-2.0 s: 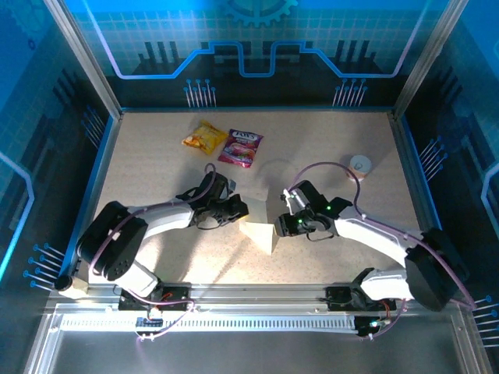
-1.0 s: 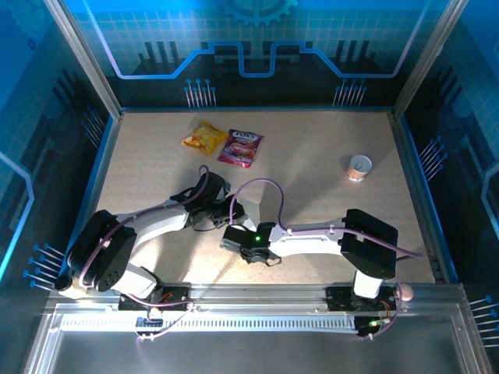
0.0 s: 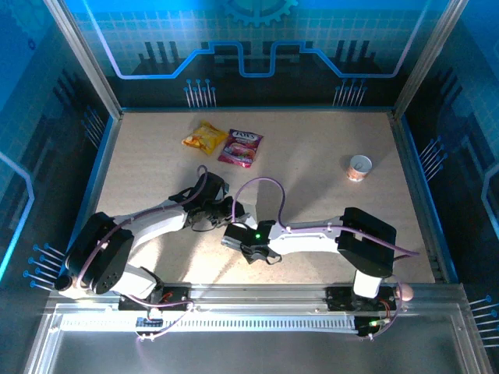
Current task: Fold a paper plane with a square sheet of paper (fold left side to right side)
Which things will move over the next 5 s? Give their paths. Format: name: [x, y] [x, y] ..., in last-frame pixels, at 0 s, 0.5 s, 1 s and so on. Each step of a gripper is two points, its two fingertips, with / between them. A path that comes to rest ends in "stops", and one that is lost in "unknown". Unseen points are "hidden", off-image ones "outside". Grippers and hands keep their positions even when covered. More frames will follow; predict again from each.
robot's left gripper: [240, 216]/[244, 214] [225, 209]/[234, 204] [222, 217]/[230, 212] [234, 229]/[242, 224] [238, 230]/[246, 226] stops
robot's right gripper: [257, 244]/[257, 243] [257, 246]/[257, 246] [250, 247]/[250, 246] [250, 247]/[250, 247] [250, 246]/[250, 246] [247, 243]/[251, 243] [251, 234]/[257, 234] [249, 236]/[254, 236] [252, 235]/[253, 235] stops

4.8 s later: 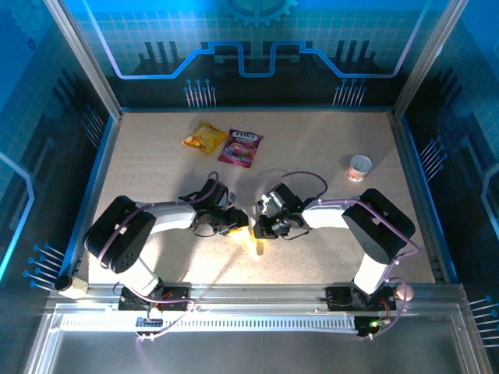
robot's left gripper: [240, 229]/[248, 226] [240, 229]/[249, 225] [243, 218]/[246, 216] [249, 221]/[250, 221] stops
robot's right gripper: [254, 236]/[256, 236] [255, 236]/[256, 236] [255, 237]/[256, 237] [255, 237]/[256, 237] [255, 237]/[256, 237] [253, 233]/[257, 233] [254, 233]/[255, 233] [251, 250]/[251, 250] [254, 254]/[254, 254] stops

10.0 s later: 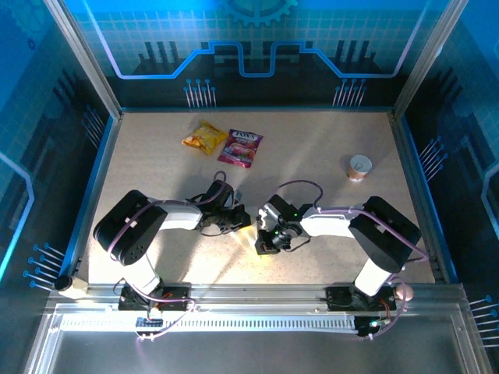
robot's left gripper: [250, 225]/[250, 224] [250, 225]/[250, 225] [250, 225]/[250, 225] [250, 225]/[250, 225] [250, 225]/[250, 225] [250, 225]/[251, 225] [250, 225]/[251, 225] [246, 221]/[247, 220] [242, 210]/[242, 210] [228, 189]/[229, 188] [243, 209]/[243, 209]
robot's right gripper: [258, 254]/[258, 254] [257, 250]/[261, 250] [256, 253]/[256, 253] [256, 256]/[256, 256] [258, 257]/[258, 257] [252, 244]/[252, 244] [254, 246]/[254, 246] [255, 247]/[255, 247] [254, 245]/[254, 245] [257, 246]/[257, 246] [260, 246]/[260, 246]

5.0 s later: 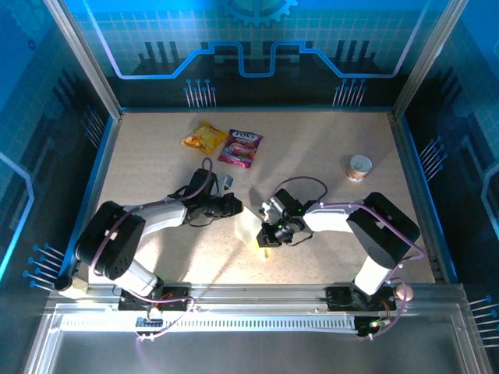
folded cream paper sheet: [250, 230] [251, 230] [252, 230] [252, 230] [253, 230] [253, 230] [253, 230] [252, 229] [251, 229] [251, 229] [254, 207]
robot's left gripper: [243, 209]/[243, 209] [250, 215]/[250, 215] [250, 215]/[250, 215] [249, 215]/[250, 215] [249, 215]/[249, 215] [249, 215]/[249, 215] [249, 215]/[249, 215] [248, 211]/[251, 210] [229, 192]/[239, 189] [210, 211]/[222, 207] [214, 198]/[223, 194]
robot's right gripper: [260, 246]/[260, 246] [260, 246]/[260, 246] [254, 236]/[254, 236] [251, 233]/[251, 233] [253, 235]/[253, 235] [258, 242]/[258, 242] [262, 250]/[262, 250] [264, 246]/[266, 246] [264, 235]/[273, 234] [257, 233]/[262, 232] [262, 212]/[262, 212]

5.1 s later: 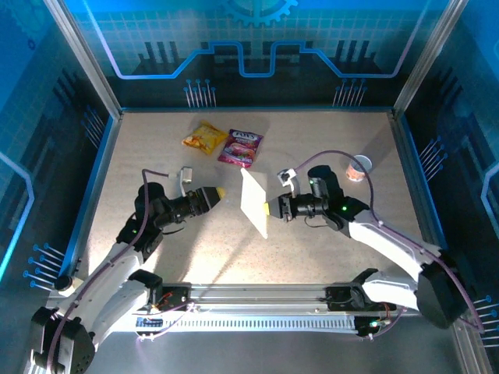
folded cream paper sheet: [255, 201] [250, 202] [244, 204] [244, 204] [246, 204] [247, 203] [255, 199] [272, 195] [280, 209] [269, 219] [270, 221]
robot's left gripper: [218, 194]/[224, 191] [230, 188]/[233, 188] [238, 192]/[241, 192] [240, 191]/[240, 191] [241, 189]/[241, 189] [244, 190]/[244, 190] [239, 189]/[243, 190] [188, 197]/[205, 195] [172, 208]/[191, 203] [175, 209]/[195, 205] [205, 212]/[220, 207]
robot's right gripper: [264, 207]/[264, 207] [261, 208]/[261, 208] [254, 211]/[254, 211] [253, 211]/[254, 210] [262, 216]/[270, 211] [255, 214]/[258, 210] [260, 210]/[260, 210] [287, 203]/[287, 203] [284, 211]/[285, 210] [264, 231]/[274, 220] [273, 219]/[298, 213]

